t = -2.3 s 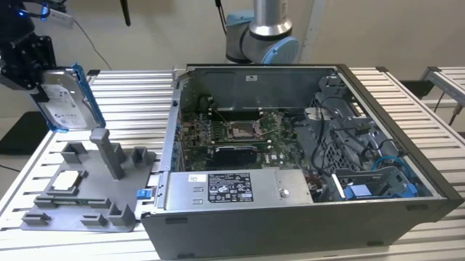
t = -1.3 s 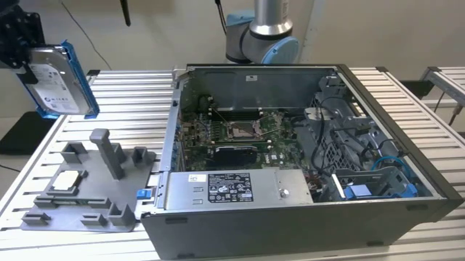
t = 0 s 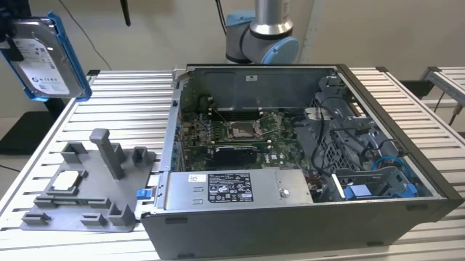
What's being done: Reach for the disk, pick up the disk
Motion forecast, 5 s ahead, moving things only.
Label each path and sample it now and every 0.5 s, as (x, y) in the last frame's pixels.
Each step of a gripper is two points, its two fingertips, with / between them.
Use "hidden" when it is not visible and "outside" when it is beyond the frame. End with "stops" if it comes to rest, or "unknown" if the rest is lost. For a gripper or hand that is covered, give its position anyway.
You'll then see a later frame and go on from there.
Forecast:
hard disk in blue caddy: (44, 61) (38, 49) (34, 39) (31, 34) (29, 28) (30, 28) (31, 28) (33, 28) (35, 28) stops
gripper: (32, 69)/(32, 69) (26, 59)/(26, 59) (20, 48)/(20, 48) (17, 42)/(17, 42) (14, 37)/(14, 37) (14, 37)/(14, 37) (17, 37)/(17, 37) (19, 37)/(19, 37) (21, 37)/(21, 37) stops

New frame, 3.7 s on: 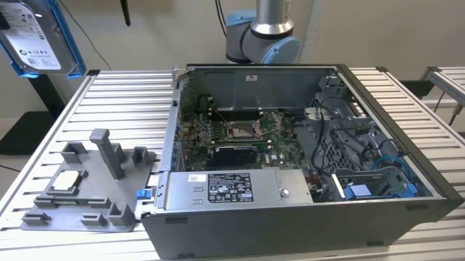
hard disk in blue caddy: (34, 28) (35, 28) (37, 28) (38, 28) (39, 28) (42, 28) (44, 28) (47, 28) (52, 28) (58, 28) (63, 28)
gripper: (20, 37)/(20, 37) (21, 37)/(21, 37) (23, 37)/(23, 37) (24, 37)/(24, 37) (25, 37)/(25, 37) (27, 37)/(27, 37) (30, 37)/(30, 37) (34, 37)/(34, 37) (39, 36)/(39, 36) (44, 36)/(44, 36) (51, 36)/(51, 36)

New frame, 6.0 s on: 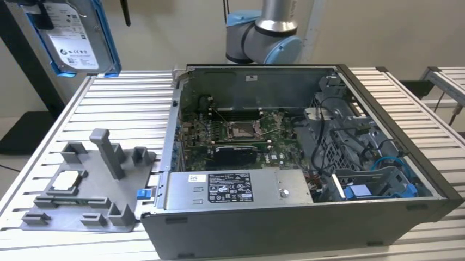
hard disk in blue caddy: (74, 28) (80, 28) (86, 28) (93, 28) (102, 28) (110, 28) (119, 28) (127, 28) (136, 28) (145, 28) (154, 28)
gripper: (65, 36)/(65, 36) (71, 36)/(71, 36) (78, 36)/(78, 36) (86, 36)/(86, 36) (94, 36)/(94, 36) (104, 35)/(104, 35) (114, 35)/(114, 35) (123, 35)/(123, 35) (133, 35)/(133, 35) (142, 35)/(142, 35) (151, 35)/(151, 35)

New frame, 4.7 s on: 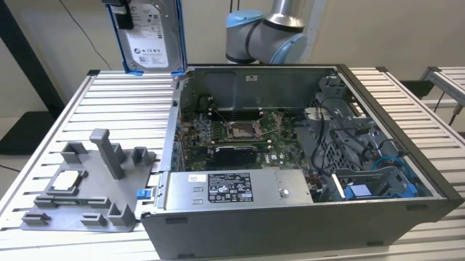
hard disk in blue caddy: (149, 28) (157, 28) (165, 28) (173, 28) (180, 28) (188, 28) (195, 28) (203, 28) (213, 28) (225, 28) (236, 28)
gripper: (146, 35)/(146, 35) (154, 35)/(154, 35) (162, 34)/(162, 34) (171, 34)/(171, 34) (178, 34)/(178, 34) (185, 34)/(185, 34) (191, 34)/(191, 34) (199, 34)/(199, 34) (210, 34)/(210, 34) (221, 34)/(221, 34) (232, 34)/(232, 34)

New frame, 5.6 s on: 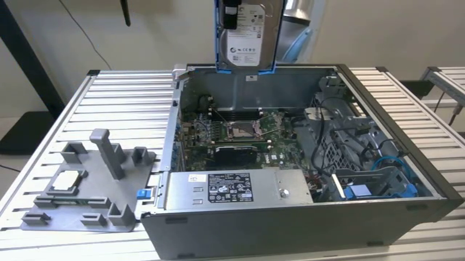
hard disk in blue caddy: (249, 28) (259, 28) (269, 28) (277, 29) (286, 29) (294, 29) (301, 29) (305, 29) (308, 30) (309, 32) (311, 34)
gripper: (245, 34)/(245, 34) (254, 33)/(254, 33) (263, 33)/(263, 33) (272, 33)/(272, 33) (281, 33)/(281, 33) (289, 33)/(289, 33) (295, 33)/(295, 33) (299, 33)/(299, 33) stops

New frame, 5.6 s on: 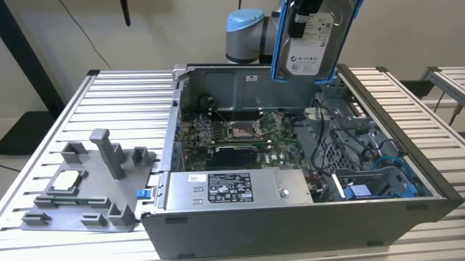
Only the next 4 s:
hard disk in blue caddy: (313, 36) (317, 40) (321, 45) (325, 49) (330, 55) (334, 59) (338, 63) (342, 67) (347, 72)
gripper: (306, 42)/(306, 42) (310, 47)/(310, 47) (313, 52)/(313, 52) (317, 57)/(317, 57) (321, 62)/(321, 62) (325, 68)/(325, 68) (330, 73)/(330, 73) (333, 78)/(333, 78) (337, 82)/(337, 82)

